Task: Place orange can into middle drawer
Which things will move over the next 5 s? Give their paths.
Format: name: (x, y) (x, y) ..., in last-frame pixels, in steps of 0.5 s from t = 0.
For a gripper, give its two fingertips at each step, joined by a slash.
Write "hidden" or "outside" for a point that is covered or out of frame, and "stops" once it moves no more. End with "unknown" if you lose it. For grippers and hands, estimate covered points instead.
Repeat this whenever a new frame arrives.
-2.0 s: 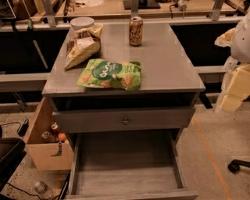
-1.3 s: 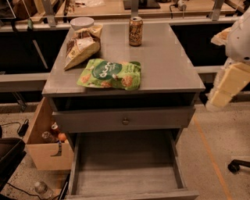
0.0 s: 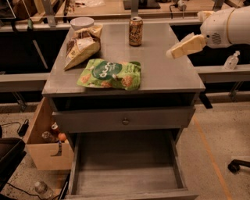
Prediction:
robot gripper: (168, 55)/(174, 48) (160, 50)/(168, 42) (152, 45)/(161, 37) (138, 33)/(147, 26) (130, 29)/(138, 23) (124, 28)/(133, 22) (121, 30)/(131, 23) (122, 29)/(131, 24) (125, 27)/(130, 25) stops

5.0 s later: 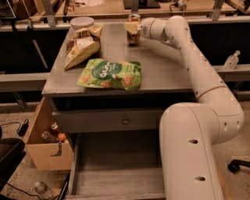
orange soda can: (134, 29) (145, 19) (161, 2) (155, 21) (150, 39) (149, 46) (149, 53) (145, 74) (140, 104) (135, 133) (133, 143)
robot gripper: (125, 26)/(129, 23) (135, 16)/(140, 14) (149, 0)/(155, 0) (143, 20)/(150, 15) (136, 41)/(144, 30) (136, 49)/(144, 37) (136, 57)/(143, 44) (132, 79)/(139, 65) (129, 112)/(132, 95) (126, 146)/(126, 125) (124, 157)/(123, 136)

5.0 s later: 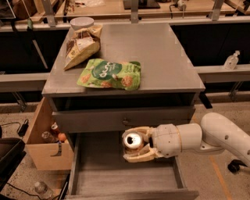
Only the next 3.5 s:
orange soda can: (133, 143) (128, 150) (120, 155) (114, 158) (111, 160) (107, 165) (106, 166) (105, 167)
robot gripper: (124, 157)/(123, 136) (120, 163)/(120, 143) (113, 167)/(113, 149) (108, 169)/(108, 152) (104, 170)/(104, 155) (101, 175)/(101, 160) (100, 177)/(100, 161) (99, 178)/(99, 162)

